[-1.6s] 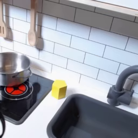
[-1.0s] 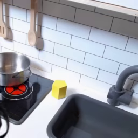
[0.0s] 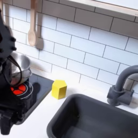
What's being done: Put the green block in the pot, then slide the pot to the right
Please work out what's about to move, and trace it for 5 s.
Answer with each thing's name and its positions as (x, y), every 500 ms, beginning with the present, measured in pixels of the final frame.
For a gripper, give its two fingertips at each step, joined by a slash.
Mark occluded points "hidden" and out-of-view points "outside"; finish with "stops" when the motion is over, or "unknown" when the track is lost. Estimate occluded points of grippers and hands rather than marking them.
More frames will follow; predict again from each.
black robot gripper: (5, 134)/(0, 126) (3, 116)/(0, 109) (1, 98)/(0, 91) (0, 84)/(0, 78) (0, 82)/(0, 76) (0, 84)/(0, 78) (0, 88)/(0, 82) (0, 93)/(0, 86) (0, 97)/(0, 90) (0, 100)/(0, 94) (0, 103)/(0, 97)

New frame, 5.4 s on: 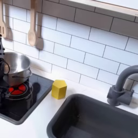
green block: hidden hidden hidden hidden hidden hidden (0, 54) (2, 54) (5, 55) (6, 57) (9, 65)
black robot gripper: (0, 106)/(0, 100) (0, 103)/(0, 98) (0, 100)/(0, 95) outside outside (4, 62)/(0, 58) (7, 59)/(0, 55) (10, 60)/(0, 56) (13, 61)/(0, 57) (14, 61)/(0, 57) (16, 63)/(0, 58)

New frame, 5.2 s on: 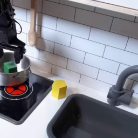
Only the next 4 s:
green block: (10, 68) (10, 68) (10, 68) (16, 73) (21, 77) (25, 80) (27, 81) (29, 82) (30, 83)
steel pot: (9, 69) (9, 69) (9, 69) (14, 73) (19, 77) (22, 80) (24, 82) (26, 83) (27, 84)
black robot gripper: (17, 63)/(0, 58) (17, 69)/(0, 63) (16, 74)/(0, 68) (23, 79)/(5, 74) (29, 85)/(11, 79) (33, 87)/(14, 82) (34, 88)/(16, 82) (36, 88)/(18, 82) (37, 88)/(19, 82)

